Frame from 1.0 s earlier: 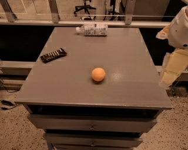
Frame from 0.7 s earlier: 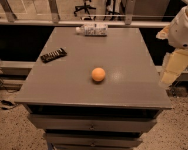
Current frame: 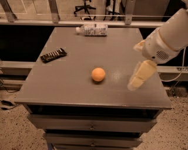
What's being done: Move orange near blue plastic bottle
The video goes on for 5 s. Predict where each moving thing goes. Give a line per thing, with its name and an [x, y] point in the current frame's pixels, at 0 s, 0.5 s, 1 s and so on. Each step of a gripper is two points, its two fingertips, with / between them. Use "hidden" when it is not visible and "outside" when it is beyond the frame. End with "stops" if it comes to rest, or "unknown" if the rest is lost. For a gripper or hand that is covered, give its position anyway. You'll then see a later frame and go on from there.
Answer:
orange: [98, 74] [98, 74] [98, 74] [98, 74] [98, 74] [99, 74] [103, 70] [107, 60] [106, 52] [105, 41] [104, 32]
robot gripper with yellow fingers: [131, 88]/[135, 48] [110, 90]/[116, 53] [97, 91]/[104, 56] [91, 91]/[99, 59] [89, 88]/[95, 63] [91, 82]/[95, 67] [95, 75]/[98, 64] [99, 65]/[102, 55] [98, 56]/[102, 46] [98, 44]/[101, 35] [97, 34]/[101, 26]

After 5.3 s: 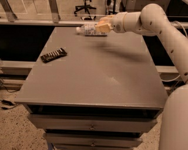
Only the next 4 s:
orange: [103, 26] [103, 29] [104, 31] [106, 33] [107, 34] [108, 33] [108, 33] [109, 36] [109, 37]
robot gripper with yellow fingers: [96, 28]/[100, 20] [97, 30]/[101, 23] [98, 33]/[102, 27] [100, 34]/[104, 28] [101, 35]/[105, 29] [102, 33]/[106, 28] [102, 33]/[106, 28] [99, 37]/[114, 25] [100, 39]/[120, 24]

